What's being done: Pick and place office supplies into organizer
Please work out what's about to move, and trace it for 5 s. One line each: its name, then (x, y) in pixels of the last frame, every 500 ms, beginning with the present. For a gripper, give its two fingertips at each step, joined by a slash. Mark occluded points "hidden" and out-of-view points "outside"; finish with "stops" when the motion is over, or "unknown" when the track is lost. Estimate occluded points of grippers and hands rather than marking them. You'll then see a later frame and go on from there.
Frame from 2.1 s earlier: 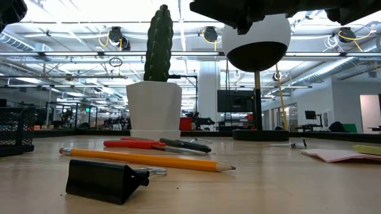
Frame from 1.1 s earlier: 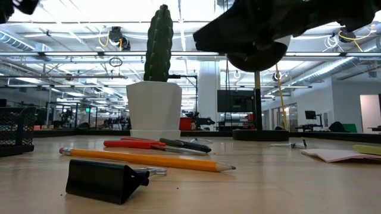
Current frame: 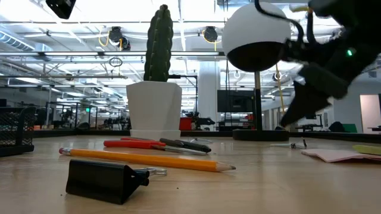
white binder clip: (291, 144) (293, 144) (292, 144) (290, 140) (276, 113) (245, 76) (170, 48) (56, 29) (17, 14) hidden hidden
robot's right gripper: (281, 118)/(286, 115) (291, 136)/(293, 132) (298, 141)/(294, 136) (299, 140)/(295, 138) (278, 105)/(273, 109) (259, 67)/(253, 76) (186, 43)/(183, 59) (71, 38)/(85, 61) (16, 12)/(41, 42) outside/(28, 9) outside

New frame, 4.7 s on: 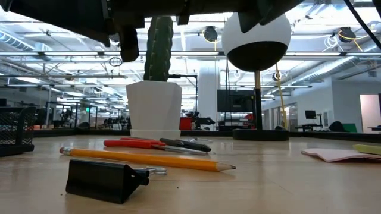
robot's left gripper: outside outside outside outside outside outside outside outside (61, 3)/outside (69, 12)/outside outside
robot's right gripper: outside/(29, 13) outside outside outside outside (28, 12)/(53, 11) outside outside outside outside outside

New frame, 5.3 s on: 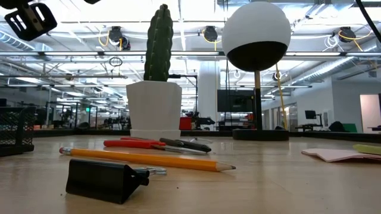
robot's right gripper: outside outside outside outside outside outside/(257, 6) stops

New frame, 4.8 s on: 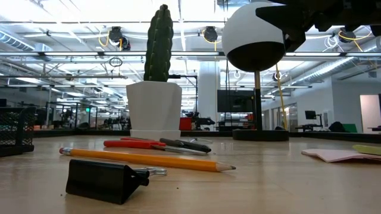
yellow sticky note pad: (369, 150) (369, 150) (369, 150) (369, 150) (369, 150) (370, 151) (372, 149) (375, 147) stops
pink sticky note pad: (342, 155) (342, 155) (342, 155) (342, 155) (342, 155) (342, 156) (346, 154) (350, 152) (352, 151) (353, 151) (359, 152)
robot's left gripper: outside outside (50, 71)/(44, 68) outside (167, 21)/(166, 17) (152, 19)/(149, 15) (144, 14)/(141, 9) (147, 12)/(143, 7) (157, 10)/(154, 6) (157, 10)/(154, 6) (155, 8)/(152, 4)
robot's right gripper: outside/(257, 7) outside/(257, 13) (266, 23)/(260, 34) (296, 67)/(290, 79) (371, 80)/(362, 94) outside outside outside outside (377, 130)/(380, 130) outside

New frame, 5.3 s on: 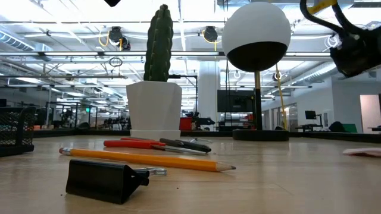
pink sticky note pad: (367, 152) (367, 152) (368, 153) (369, 154) (362, 154) (344, 151) (341, 150) stops
robot's left gripper: (155, 8)/(152, 4) (147, 25)/(144, 21) (151, 28)/(147, 25) (151, 28)/(148, 25) (154, 31)/(151, 28) (191, 33)/(191, 31) (204, 37)/(205, 34) (220, 4)/outside outside outside outside
robot's right gripper: outside outside outside outside outside (344, 123)/(344, 124) (268, 28)/(268, 29) outside outside outside outside

